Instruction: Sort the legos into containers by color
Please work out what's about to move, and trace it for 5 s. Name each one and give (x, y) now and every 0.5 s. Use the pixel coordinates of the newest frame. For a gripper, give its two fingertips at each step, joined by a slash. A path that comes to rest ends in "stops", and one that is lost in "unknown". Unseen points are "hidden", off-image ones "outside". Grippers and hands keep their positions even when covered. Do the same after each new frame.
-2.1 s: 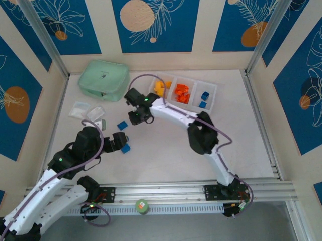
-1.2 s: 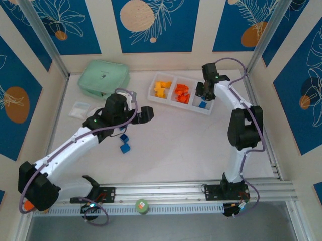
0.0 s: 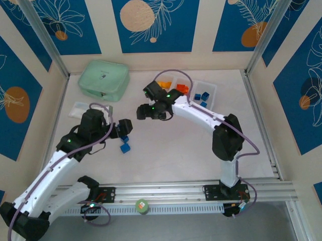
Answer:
blue lego brick: (124, 138) (124, 138) (124, 138) (127, 138) (130, 137) (162, 110) (201, 95) (201, 92) hidden (201, 92) (201, 92)
robot's left gripper: (113, 126)/(130, 123) (103, 138)/(119, 132) (100, 143)/(116, 136) (100, 145)/(116, 138) (101, 144)/(117, 137) (115, 132)/(130, 127) (131, 118)/(145, 114) (132, 112)/(146, 109) (121, 114)/(136, 112) (109, 130)/(125, 126) (99, 136)/(116, 130)
robot's right gripper: (142, 116)/(155, 116) (122, 131)/(136, 129) (119, 141)/(132, 138) (123, 138)/(131, 136) (128, 136)/(133, 135) (160, 109)/(165, 110) (199, 92)/(204, 94) (195, 87)/(205, 89) (162, 102)/(175, 102) (134, 120)/(148, 118) (120, 124)/(134, 121)

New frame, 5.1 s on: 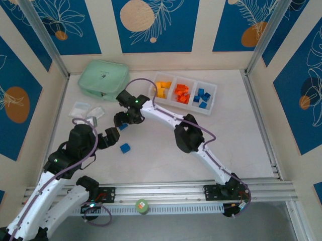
blue lego brick: (122, 126) (122, 126) (122, 126) (133, 126) (137, 124) (151, 111) (205, 97) (203, 98) hidden (203, 99) (203, 99)
robot's left gripper: (99, 136)/(116, 131) (97, 137)/(114, 131) (97, 137)/(114, 131) (97, 137)/(114, 131) (97, 137)/(114, 131) (103, 134)/(119, 128) (124, 126)/(138, 122) (130, 121)/(144, 118) (118, 125)/(133, 121) (98, 141)/(115, 136) (92, 148)/(108, 140)
robot's right gripper: (119, 125)/(133, 122) (117, 125)/(129, 122) (123, 125)/(132, 123) (133, 125)/(140, 124) (139, 123)/(144, 122) (153, 111)/(158, 111) (202, 93)/(207, 95) (200, 90)/(210, 94) (160, 102)/(173, 103) (128, 134)/(141, 131) (120, 149)/(133, 145)

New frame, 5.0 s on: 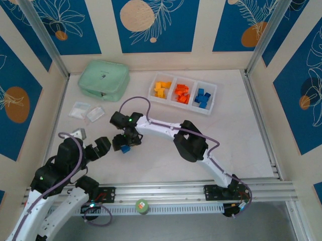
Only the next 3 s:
blue lego brick: (125, 148) (126, 148) (138, 140) (173, 114) (197, 97) (202, 95) (203, 95)
robot's left gripper: (92, 148)/(108, 140) (91, 149)/(107, 140) (99, 143)/(115, 136) (115, 132)/(130, 126) (123, 127)/(138, 121) (122, 126)/(137, 120) (112, 120)/(128, 114)
robot's right gripper: (120, 149)/(133, 145) (122, 148)/(130, 146) (135, 138)/(142, 137) (177, 104)/(184, 105) (195, 93)/(201, 95) (198, 89)/(211, 94) (205, 94)/(223, 100)

